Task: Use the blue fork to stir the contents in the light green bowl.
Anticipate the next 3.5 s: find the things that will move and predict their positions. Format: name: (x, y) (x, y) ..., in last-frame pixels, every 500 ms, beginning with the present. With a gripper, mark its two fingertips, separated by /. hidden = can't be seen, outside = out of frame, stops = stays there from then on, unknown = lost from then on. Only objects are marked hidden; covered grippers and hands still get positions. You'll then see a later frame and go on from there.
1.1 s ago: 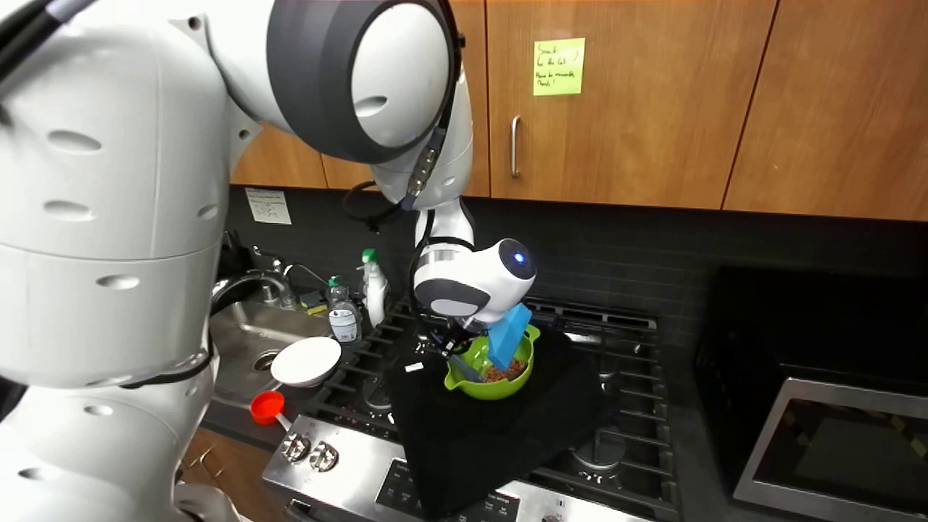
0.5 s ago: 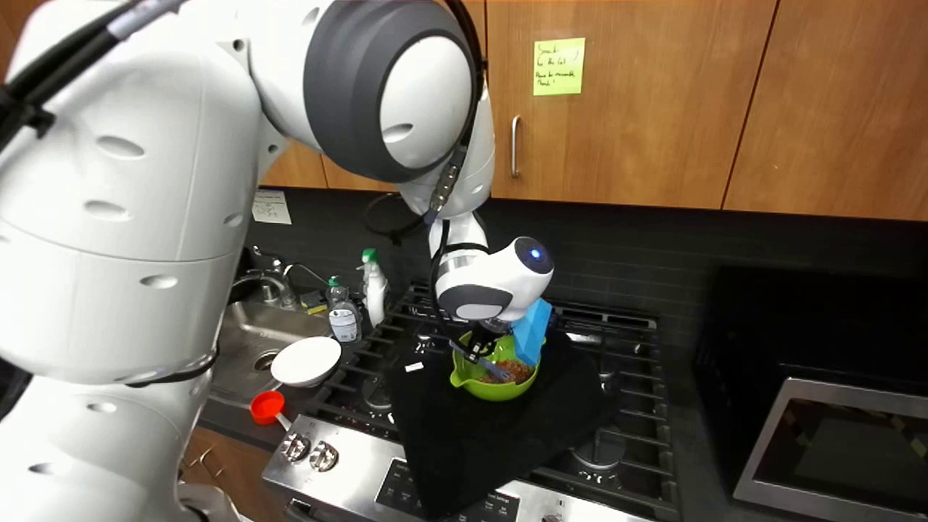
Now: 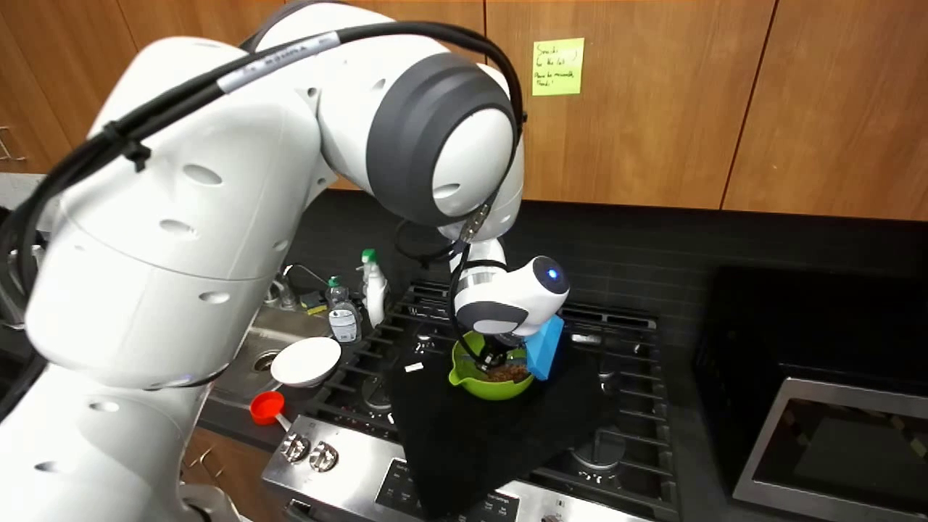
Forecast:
gripper: (482, 359)/(479, 365) (478, 369)/(475, 375) (477, 368)/(474, 374) (488, 325)/(485, 331) (483, 304)/(478, 315) (486, 305)/(476, 327) stops

